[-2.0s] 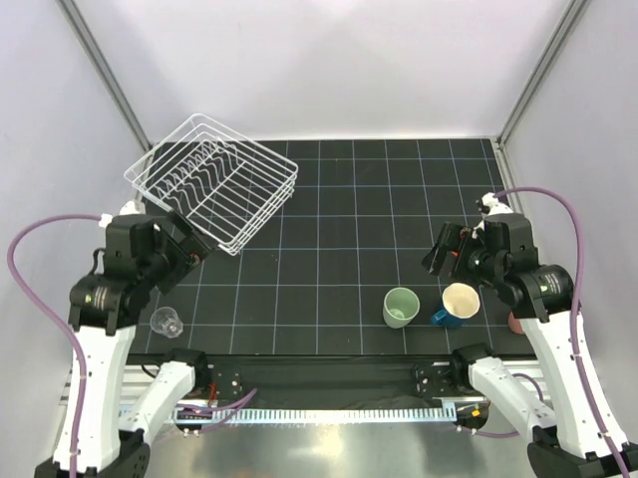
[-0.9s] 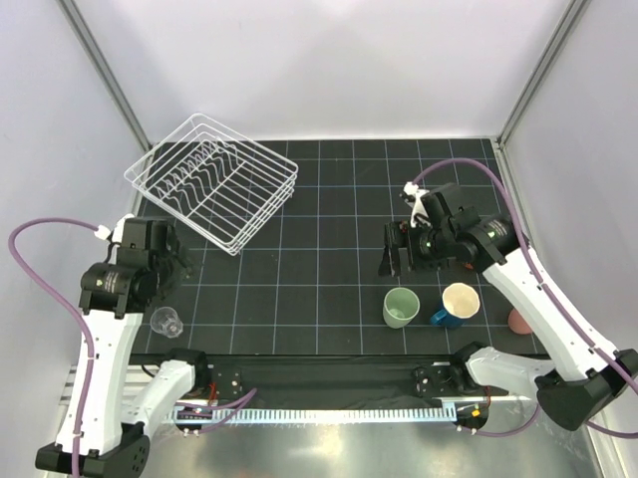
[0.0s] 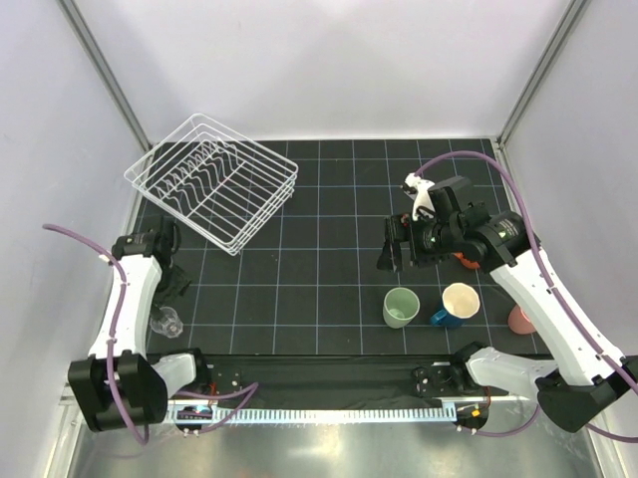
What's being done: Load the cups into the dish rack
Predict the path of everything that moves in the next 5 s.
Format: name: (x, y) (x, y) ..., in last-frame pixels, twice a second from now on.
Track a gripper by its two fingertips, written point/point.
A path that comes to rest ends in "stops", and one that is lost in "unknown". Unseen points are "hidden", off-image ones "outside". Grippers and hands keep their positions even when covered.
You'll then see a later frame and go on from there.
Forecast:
small clear glass: (166, 322) (168, 321) (191, 302) (264, 289) (284, 289) (285, 290) (285, 290) (285, 290) (285, 290) (284, 292) (295, 287)
robot's left gripper: (162, 318)/(181, 297) (174, 325)/(184, 312) (185, 308)/(185, 308) (280, 283)/(280, 283) (293, 287)/(301, 287) (271, 271)/(302, 268) (237, 256)/(268, 248) (231, 259)/(261, 251) (227, 263)/(257, 254) (230, 267)/(259, 260) (235, 268)/(268, 261)
robot's right gripper: (379, 265)/(409, 258) (382, 265)/(413, 257) (382, 265)/(413, 256) (381, 267)/(413, 261) (381, 277)/(413, 275) (360, 275)/(391, 272) (325, 271)/(354, 264) (298, 289)/(319, 282) (290, 287)/(304, 283) (292, 289)/(298, 288) (306, 282)/(306, 282)

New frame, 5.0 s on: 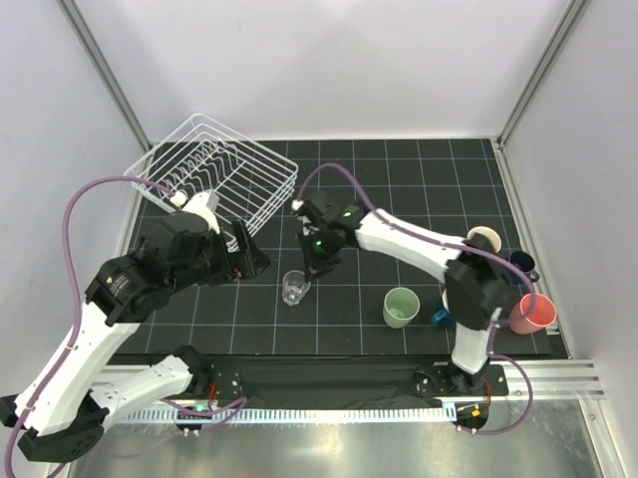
small clear glass: (295, 287) (317, 247) (321, 240) hidden hidden hidden hidden hidden (228, 167) (240, 168) (245, 166)
robot's left gripper: (236, 267)/(270, 261) (280, 253)/(306, 254) (312, 251)/(322, 253) (289, 234)/(301, 230) (253, 237)/(269, 233) (242, 229)/(258, 226) (224, 191)/(240, 185) (221, 177)/(234, 170) (224, 173)/(236, 166) (239, 170)/(250, 164) (248, 178)/(257, 169)
robot's right gripper: (308, 280)/(308, 280) (333, 243)/(333, 243) (332, 238)/(332, 238) (363, 168)/(379, 189) (394, 175)/(401, 206) (399, 178)/(401, 210) (390, 227)/(413, 249) (393, 233)/(421, 246) (392, 216)/(421, 226) (389, 195)/(421, 204) (396, 192)/(431, 201)

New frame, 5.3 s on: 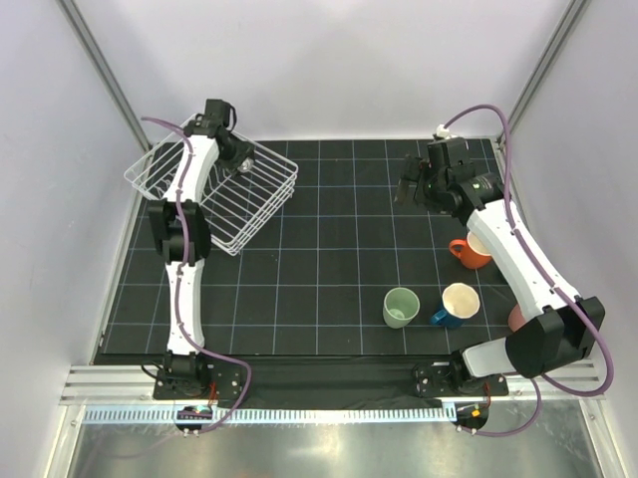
light green cup: (401, 308) (401, 308) (401, 308) (401, 308) (401, 308) (401, 308) (401, 308) (401, 308) (401, 308) (395, 300) (367, 264)
robot's left gripper: (247, 172)/(254, 162) (254, 169)/(256, 156) (253, 170)/(252, 157) (253, 170)/(253, 157) (255, 171)/(253, 148) (252, 171)/(255, 147) (278, 188)/(298, 170) (266, 244)/(290, 234) (273, 242)/(296, 232) (275, 237)/(298, 227) (286, 231)/(307, 219)
robot's right gripper: (398, 197)/(434, 206) (397, 203)/(432, 211) (393, 205)/(427, 212) (390, 203)/(425, 209) (389, 203)/(424, 210) (382, 200)/(415, 204) (388, 223)/(419, 226) (395, 285)/(420, 285) (404, 303)/(424, 304) (407, 306)/(412, 307) (389, 268)/(389, 268)

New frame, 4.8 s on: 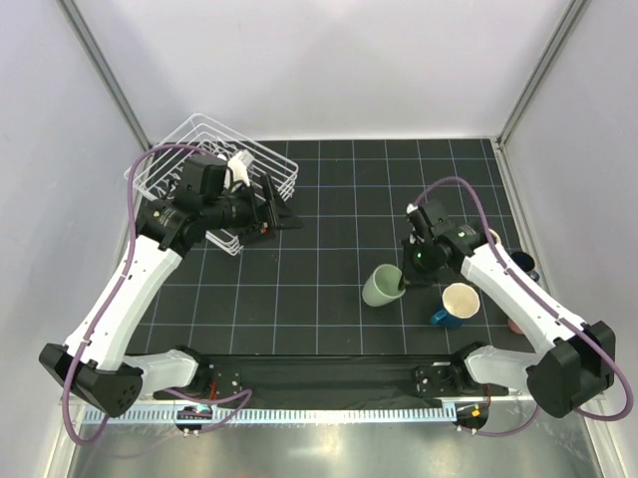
light green cup: (384, 285) (343, 235) (320, 213) (319, 211) (313, 204) (312, 207) (310, 213) (304, 211) (270, 201) (249, 186) (252, 176)
robot's left gripper: (280, 235)/(303, 224) (298, 217)/(313, 208) (291, 205)/(301, 206) (291, 216)/(301, 214) (298, 217)/(303, 213) (301, 216)/(306, 211) (302, 215)/(306, 211) (296, 215)/(308, 206) (249, 211)/(269, 196) (237, 188)/(256, 172) (241, 181)/(259, 167)
robot's right gripper: (400, 287)/(401, 287) (354, 234)/(354, 234) (339, 218)/(339, 218) (340, 218)/(340, 218) (329, 211)/(329, 211) (325, 217)/(325, 217) (323, 218)/(324, 221) (333, 221)/(349, 230) (380, 237)/(412, 239) (392, 244)/(426, 245) (394, 254)/(428, 255)

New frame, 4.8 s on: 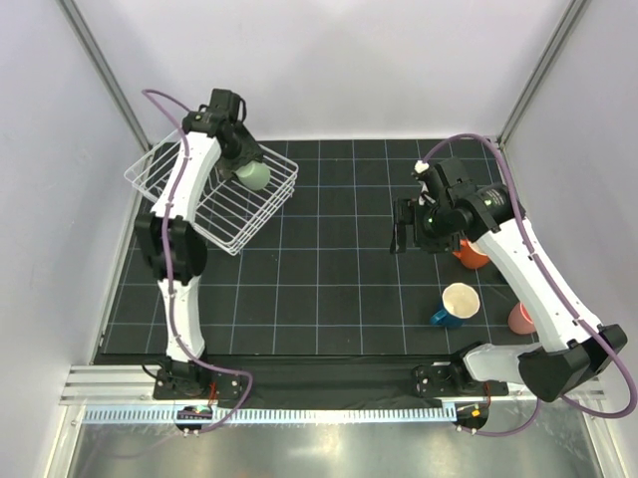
light green cup: (252, 173) (252, 182) (257, 188) stops
robot's left gripper: (242, 178)/(260, 163) (242, 184)/(260, 171) (248, 191)/(265, 178) (249, 190)/(267, 176) (246, 191)/(269, 175) (244, 181)/(267, 163) (243, 179)/(267, 161) (244, 189)/(272, 172) (248, 243)/(276, 234) (243, 252)/(271, 247) (241, 251)/(268, 245)
robot's right gripper: (392, 251)/(426, 252) (394, 254)/(428, 255) (396, 255)/(430, 257) (394, 258)/(428, 260) (393, 258)/(426, 261) (391, 257)/(424, 260) (390, 256)/(422, 259) (407, 235)/(445, 242) (451, 217)/(477, 234) (464, 218)/(484, 235) (466, 230)/(471, 234)

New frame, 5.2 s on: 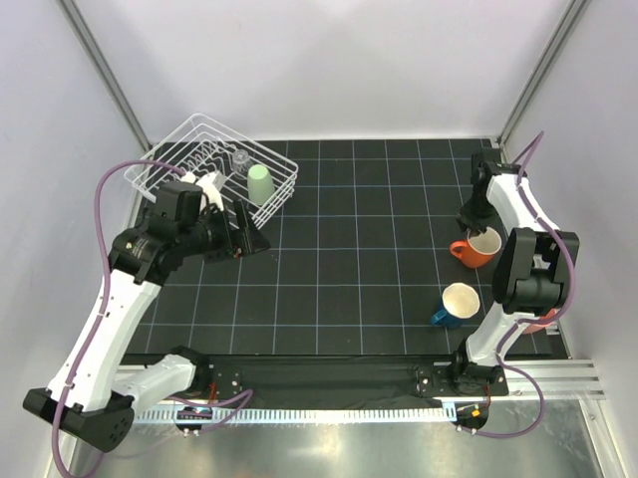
orange mug: (477, 248) (444, 228) (372, 187) (329, 178) (319, 176) (311, 178) (241, 190) (232, 197) (231, 189) stops
robot's left gripper: (242, 251)/(269, 244) (255, 237)/(279, 228) (296, 216)/(309, 197) (322, 210)/(328, 188) (329, 200)/(329, 188) (322, 199)/(323, 198) (247, 208)/(249, 207) (235, 214)/(237, 213) (233, 197)/(235, 197) (235, 200)/(238, 199) (224, 204)/(245, 197)
robot's right gripper: (465, 233)/(469, 237) (453, 228)/(453, 229) (371, 177)/(372, 178) (336, 175)/(336, 175) (330, 173)/(330, 173) (331, 180)/(340, 184) (388, 215)/(409, 220) (399, 221)/(421, 226) (408, 222)/(429, 229) (409, 229)/(430, 236) (409, 238)/(431, 246)

